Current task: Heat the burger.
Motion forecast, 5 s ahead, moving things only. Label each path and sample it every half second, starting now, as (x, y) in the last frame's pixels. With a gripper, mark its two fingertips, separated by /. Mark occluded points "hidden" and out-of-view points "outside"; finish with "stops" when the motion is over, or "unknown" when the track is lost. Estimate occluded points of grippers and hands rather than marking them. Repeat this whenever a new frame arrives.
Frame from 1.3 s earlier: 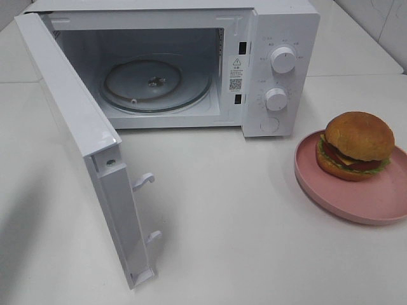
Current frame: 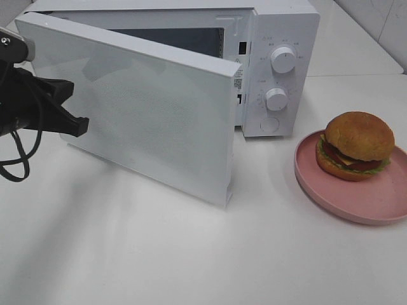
white microwave door: (134, 110) (141, 86) (143, 80) stops
black robot gripper: (84, 126)/(71, 88) (129, 114)/(116, 77) (178, 113)/(166, 79) (209, 106)/(197, 75) (199, 106)/(184, 85) (179, 108)/(161, 100) (159, 111)/(139, 115) (96, 98)/(71, 118) outside outside outside

